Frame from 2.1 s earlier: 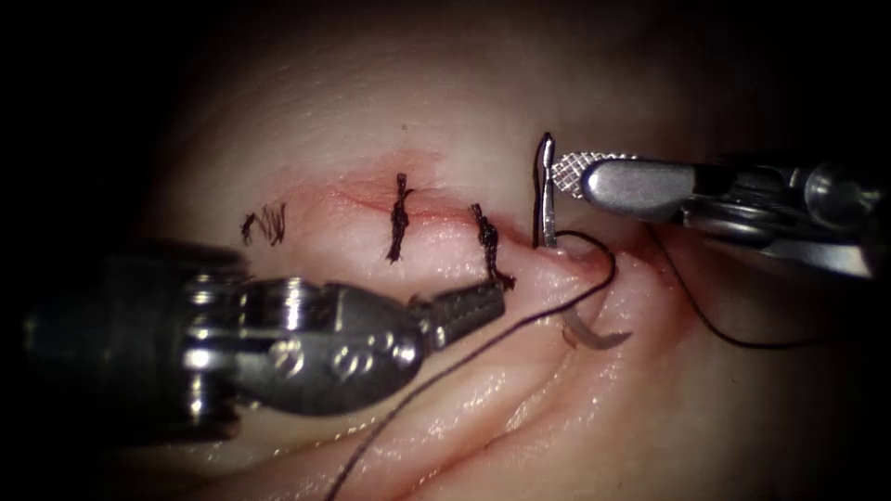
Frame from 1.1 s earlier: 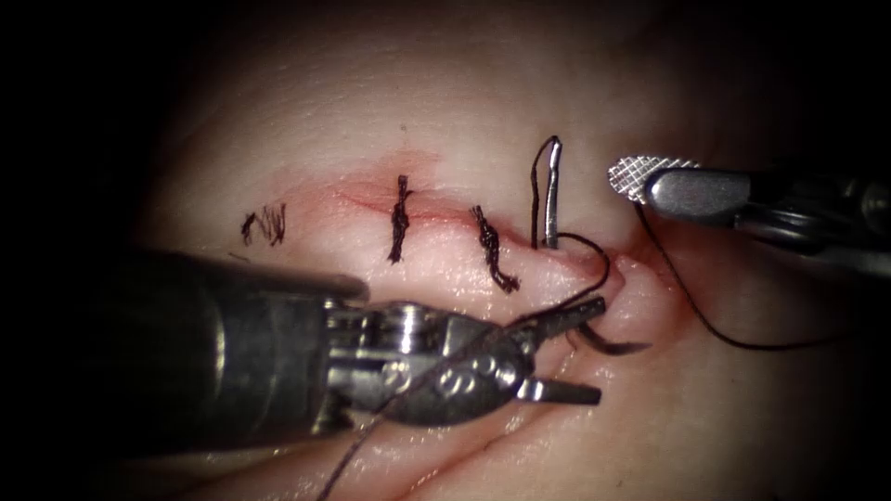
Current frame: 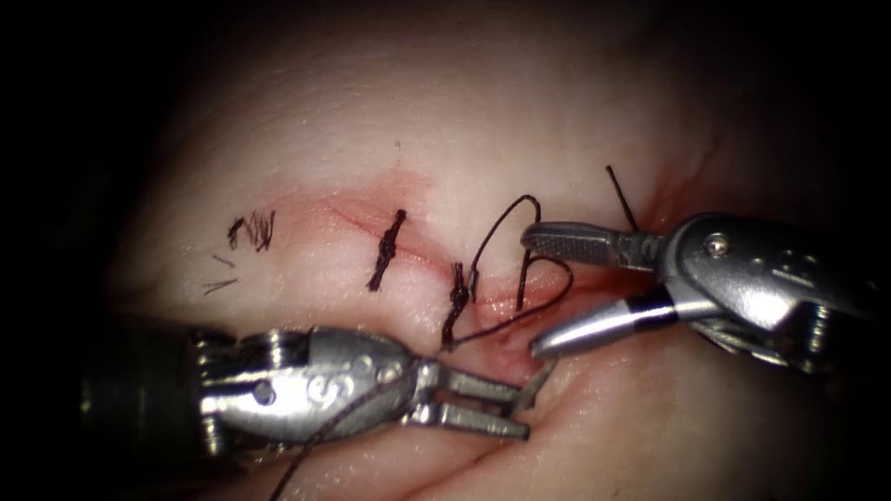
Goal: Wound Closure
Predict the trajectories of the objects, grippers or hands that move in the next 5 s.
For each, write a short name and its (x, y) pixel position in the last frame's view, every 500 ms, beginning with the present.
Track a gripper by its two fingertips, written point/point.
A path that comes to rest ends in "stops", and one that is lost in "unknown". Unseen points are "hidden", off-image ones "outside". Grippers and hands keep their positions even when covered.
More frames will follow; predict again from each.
curved suture needle: (496, 362) (470, 375) (463, 318) (446, 209) (439, 196) (436, 253) (402, 302) (345, 258) (289, 212) (258, 181) (259, 189)
black suture thread: (512, 317) (496, 283) (539, 307) (582, 324) (569, 296) (536, 271) (533, 270) (525, 267) (525, 261) (547, 250) (550, 255)
left gripper: (532, 399)/(528, 431) (489, 405)/(481, 438) (484, 341)/(479, 374) (477, 231)/(477, 264) (477, 247)/(475, 292) (481, 324)/(475, 395) (431, 371)/(428, 468) (333, 334)/(328, 442) (240, 289)/(233, 401) (200, 240)/(192, 342) (211, 245)/(205, 342)
right gripper: (523, 237)/(532, 348) (527, 265)/(526, 286) (586, 302)/(590, 345) (588, 331)/(606, 451) (677, 268)/(688, 401) (734, 183)/(735, 316) (631, 163)/(614, 279) (544, 172)/(502, 269) (498, 186)/(435, 269) (565, 210)/(507, 300) (557, 226)/(509, 323)

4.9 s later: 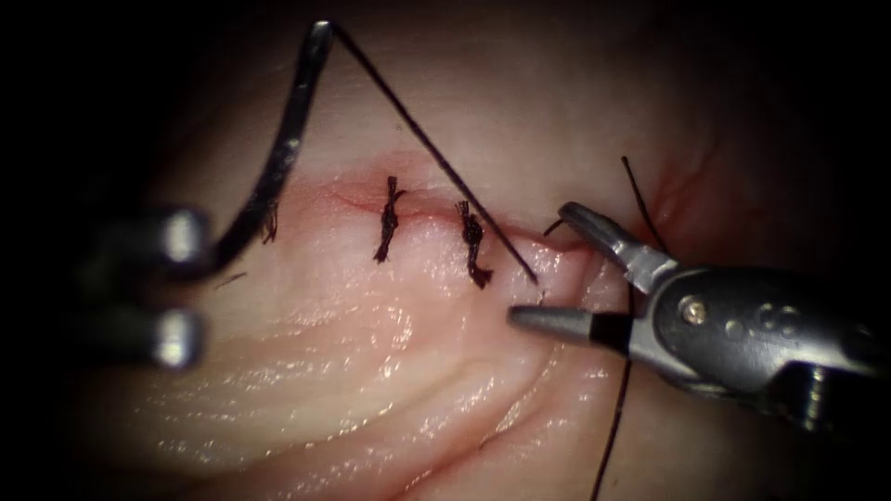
curved suture needle: (259, 181) (262, 223) (265, 264) hidden hidden hidden hidden (259, 51) (201, 33) (199, 34) (211, 36)
black suture thread: (550, 250) (548, 271) (546, 292) (533, 286) (520, 281) (512, 276) (527, 299) (547, 287) (559, 234) (550, 232) (546, 247)
left gripper: (205, 238)/(198, 338) (237, 275)/(233, 357) (269, 312)/(267, 376) (229, 212)/(235, 260) (190, 112)/(204, 144) (174, 72)/(191, 97) (247, 69)/(265, 101) (274, 46)/(292, 74) (221, 13)/(240, 30) (219, 14)/(239, 31) (231, 14)/(253, 36)
right gripper: (561, 210)/(510, 316) (540, 288)/(507, 351) (518, 366)/(505, 387) (532, 316)/(506, 374) (547, 266)/(506, 360) (521, 281)/(512, 299) outside outside (505, 375)/(471, 454) (546, 272)/(511, 358) (536, 320)/(528, 340)

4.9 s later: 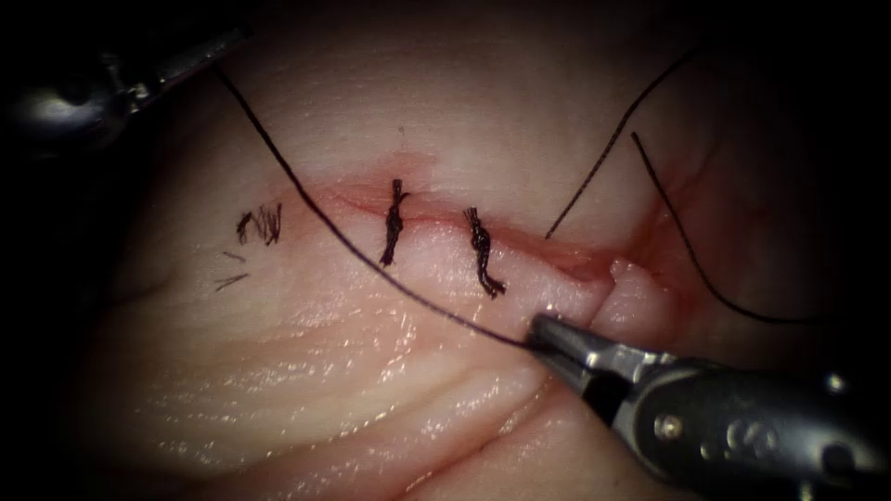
curved suture needle: (206, 35) (230, 42) (234, 43) (239, 44) (244, 45) (252, 42) (259, 39) (267, 36) (282, 35) (297, 33) (299, 35)
black suture thread: (550, 239) (529, 278) (529, 283) (529, 288) (529, 292) (494, 269) (459, 246) (425, 223) (421, 209) (418, 195) (457, 208)
left gripper: (227, 13)/(248, 33) (249, 18)/(273, 45) (253, 25)/(278, 51) (257, 31)/(282, 57) (260, 38)/(287, 63) (267, 38)/(293, 63) (274, 39)/(300, 64) (281, 39)/(306, 64) (296, 35)/(321, 61) (310, 32)/(336, 57) (312, 39)/(339, 61)
right gripper: (536, 320)/(528, 340) outside outside outside (548, 334)/(539, 356) (555, 322)/(540, 370) (562, 310)/(542, 383) (569, 298)/(543, 397) outside outside outside

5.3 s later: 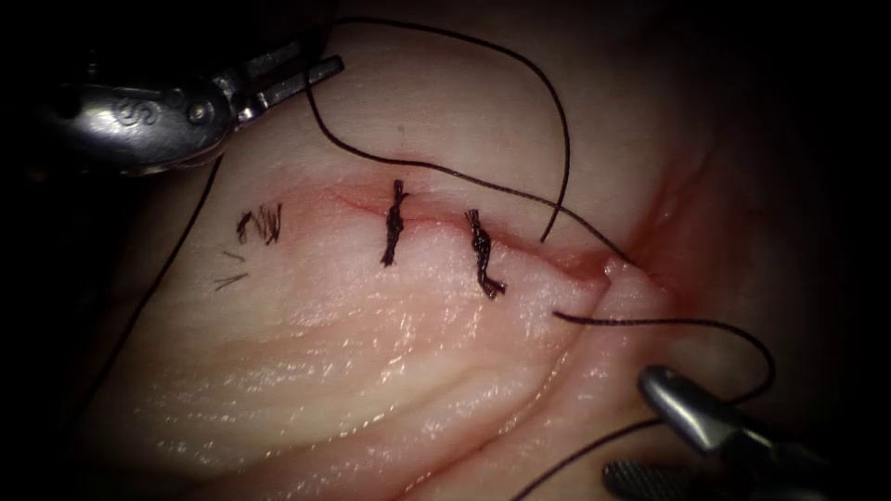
curved suture needle: (301, 36) (281, 33) (266, 31) (274, 32) (282, 33) (288, 33) (288, 33) (290, 34) stops
black suture thread: (480, 216) (457, 208) (439, 202) (439, 202) (439, 202) (439, 202) (444, 202) (443, 214) (438, 235) (433, 256) (436, 267)
left gripper: (313, 43)/(341, 64) (292, 35)/(319, 56) (277, 29)/(304, 51) (285, 36)/(315, 57) (293, 41)/(322, 62) (299, 44)/(328, 65) (299, 43)/(328, 65) (301, 43)/(329, 66) stops
right gripper: (645, 377)/(604, 476) outside outside (788, 271)/(740, 355) (695, 257)/(646, 353) (618, 253)/(574, 349) (606, 293)/(590, 332) outside outside outside outside

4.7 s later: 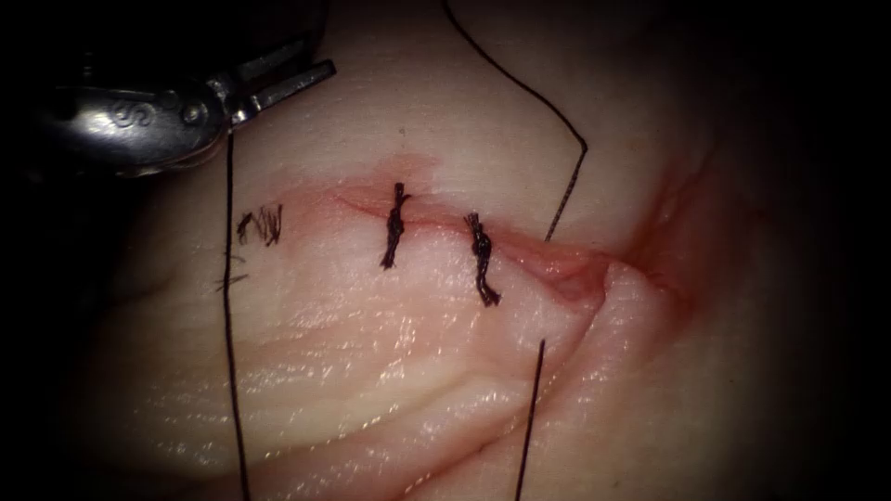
black suture thread: (432, 264) (439, 268) (445, 271) (445, 271) (439, 271) (434, 271) (425, 285) (436, 285) (445, 285) stops
left gripper: (308, 45)/(334, 67) (308, 45)/(334, 67) (308, 45)/(334, 67) (312, 46)/(337, 70) (316, 49)/(341, 72) (316, 49)/(341, 72) (316, 49)/(341, 72) (316, 49)/(341, 72) (317, 49)/(342, 73) (320, 51)/(345, 76) (323, 53)/(348, 78)
right gripper: outside outside (647, 310)/(618, 422) (565, 289)/(542, 394) (523, 419)/(518, 440) outside outside outside (663, 394)/(642, 490) (601, 342)/(582, 442) (554, 310)/(539, 398)

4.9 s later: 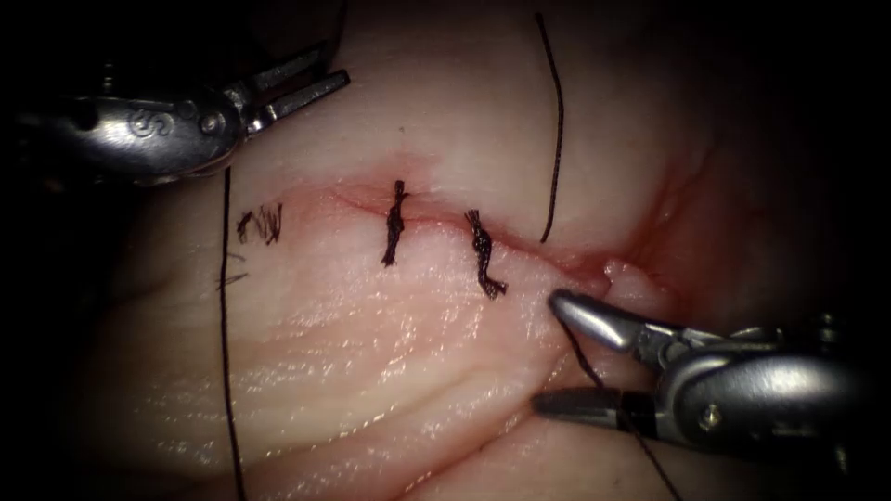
curved suture needle: (310, 43) (310, 43) (310, 43) (316, 49) (318, 52) (320, 55) (322, 57) (322, 57) (323, 58) (325, 64) (329, 69)
black suture thread: (445, 285) (452, 289) (439, 306) (432, 327) (432, 329) (432, 330) (431, 333) (426, 340) (428, 338) (429, 330) (430, 330)
left gripper: (323, 53)/(348, 78) (323, 53)/(348, 78) (323, 53)/(348, 78) (330, 57)/(355, 82) (335, 58)/(358, 84) (340, 58)/(361, 85) (344, 58)/(363, 86) (344, 58)/(362, 87) (345, 58)/(364, 88) (351, 66)/(369, 95) (357, 73)/(374, 102)
right gripper: (551, 299)/(533, 404) (565, 355)/(561, 377) (560, 438)/(554, 462) (585, 427)/(579, 441) (573, 367)/(567, 382) (562, 307)/(555, 323) (546, 261)/(539, 277) (510, 271)/(504, 286) (581, 214)/(555, 295) (562, 182)/(532, 264) (553, 166)/(521, 242)

